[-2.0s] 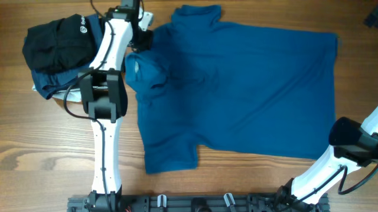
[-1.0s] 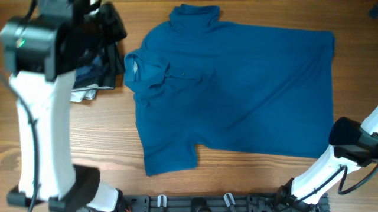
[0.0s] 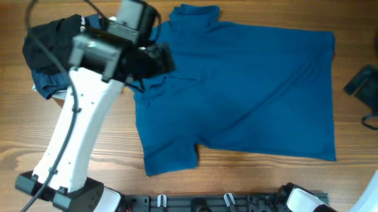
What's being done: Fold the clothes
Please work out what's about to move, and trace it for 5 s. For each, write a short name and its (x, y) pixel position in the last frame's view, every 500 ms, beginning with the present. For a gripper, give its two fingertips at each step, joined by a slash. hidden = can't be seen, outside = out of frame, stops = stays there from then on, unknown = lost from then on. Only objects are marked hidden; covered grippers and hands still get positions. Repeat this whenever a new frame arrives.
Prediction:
blue polo shirt: (230, 88) (230, 88) (230, 88) (230, 88) (230, 88) (230, 88) (230, 88) (231, 89) (234, 89) (238, 90) (242, 85)
robot's left gripper: (132, 73)/(166, 62) (125, 77)/(156, 64) (109, 82)/(136, 66) (113, 86)/(136, 72) (132, 133)/(154, 123) (139, 154)/(158, 145) (143, 165)/(155, 158) (151, 167)/(151, 167) (154, 150)/(154, 150) (159, 157)/(159, 157) (152, 108)/(152, 108)
robot's right gripper: (349, 85)/outside (319, 125)/(338, 151) (328, 141)/(338, 165) (325, 151)/(327, 159) (325, 152)/(327, 155) (325, 151)/(327, 155) (325, 151)/(327, 156) (326, 153)/(326, 153) (333, 150)/(333, 151) (353, 142)/(353, 142) (356, 143)/(356, 143)

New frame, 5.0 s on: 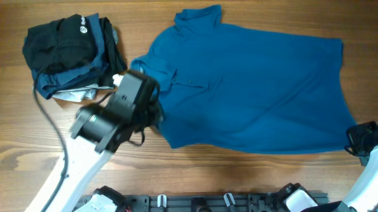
blue polo shirt: (242, 85) (240, 82) (240, 82) (240, 82) (240, 82) (240, 82) (240, 82) (239, 78) (237, 70) stops
robot's left gripper: (152, 108)/(152, 108) (147, 60)/(147, 60) (169, 125)/(177, 125) (170, 120)/(181, 120) (165, 127)/(173, 122) (167, 125)/(173, 121) (173, 121)/(173, 121) (169, 86)/(169, 86) (169, 52)/(169, 52) (170, 57)/(170, 57) (169, 60)/(169, 60)
robot's right gripper: (356, 143)/(356, 143) (341, 125)/(342, 125) (341, 123)/(341, 124) (341, 123)/(341, 124) (341, 123)/(342, 124) (340, 122)/(342, 124) (340, 124)/(341, 124) (348, 118)/(348, 119) (352, 105)/(352, 105) (336, 89)/(336, 89) (336, 83)/(336, 83)

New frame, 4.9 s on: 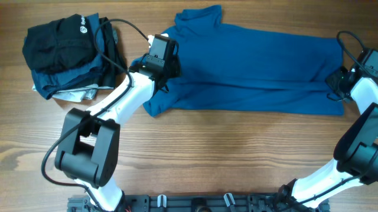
robot's left gripper: (170, 63)/(170, 63) (161, 52)/(176, 49) (166, 62)/(166, 62) (174, 90)/(174, 90) (160, 88)/(160, 88) stops
robot's right gripper: (336, 84)/(336, 84) (332, 72)/(346, 86) (322, 80)/(322, 80) (254, 84)/(254, 84) (221, 81)/(221, 80) (226, 68)/(227, 68) (243, 75)/(243, 75) (257, 85)/(257, 85) (267, 71)/(268, 71) (295, 82)/(296, 82) (298, 73)/(298, 74)

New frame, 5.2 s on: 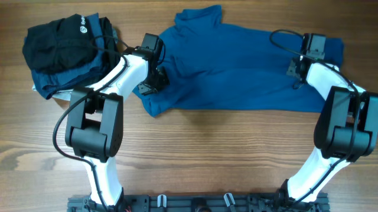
robot's left gripper: (158, 89)/(158, 89) (158, 89)/(158, 89) (158, 89)/(158, 89) (158, 89)/(158, 89) (156, 88)/(156, 88) (156, 88)/(156, 88) (151, 81)/(155, 80) (147, 102)/(159, 98) (155, 110)/(158, 109) (145, 102)/(145, 102) (147, 103)/(147, 103)
robot's right gripper: (300, 70)/(303, 70) (309, 87)/(310, 87) (313, 88)/(313, 88) (330, 80)/(330, 81) (341, 86)/(346, 91) (335, 104)/(343, 116) (334, 110)/(335, 111) (334, 110)/(335, 111) (334, 110)/(335, 111) (336, 109)/(336, 109) (338, 109)/(338, 110)

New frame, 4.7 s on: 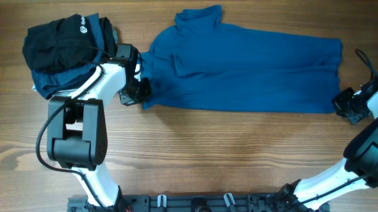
blue polo shirt: (235, 68) (236, 68) (239, 68) (239, 68) (239, 68) (239, 68) (238, 70) (234, 77) (229, 83) stops
robot's left gripper: (145, 101)/(145, 101) (149, 100)/(149, 100) (150, 97)/(158, 95) (155, 72)/(158, 71) (156, 79)/(160, 78) (162, 85)/(162, 85) (155, 98)/(155, 98) (157, 116)/(157, 116) (160, 112)/(166, 110) (150, 43)/(159, 41) (156, 48)/(165, 46)
robot's right gripper: (337, 108)/(337, 108) (339, 110)/(339, 110) (341, 109)/(347, 116) (333, 89)/(340, 96) (309, 95)/(316, 100) (316, 104)/(327, 112) (312, 92)/(325, 100) (319, 80)/(334, 90) (327, 63)/(339, 69) (338, 38)/(357, 46) (330, 40)/(348, 46)

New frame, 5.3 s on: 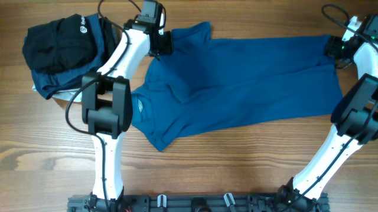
blue polo shirt: (229, 84) (229, 84) (229, 84) (229, 84) (229, 84) (229, 84) (229, 84) (229, 84) (231, 85) (230, 94) (229, 102)
robot's left gripper: (162, 49)/(171, 48) (163, 51)/(165, 51) (150, 47)/(151, 46) (166, 35)/(175, 35) (175, 32)/(183, 35) (172, 31)/(181, 35) (176, 32)/(176, 32) (172, 19)/(173, 19) (166, 35)/(166, 35) (165, 77)/(165, 77) (161, 112)/(161, 112)
robot's right gripper: (325, 48)/(343, 52) (331, 54)/(335, 55) (333, 51)/(346, 54) (331, 51)/(348, 54) (331, 49)/(348, 53) (325, 39)/(345, 42) (322, 41)/(322, 41) (324, 32)/(325, 32) (333, 35)/(333, 35) (330, 55)/(330, 55) (338, 81)/(338, 81)

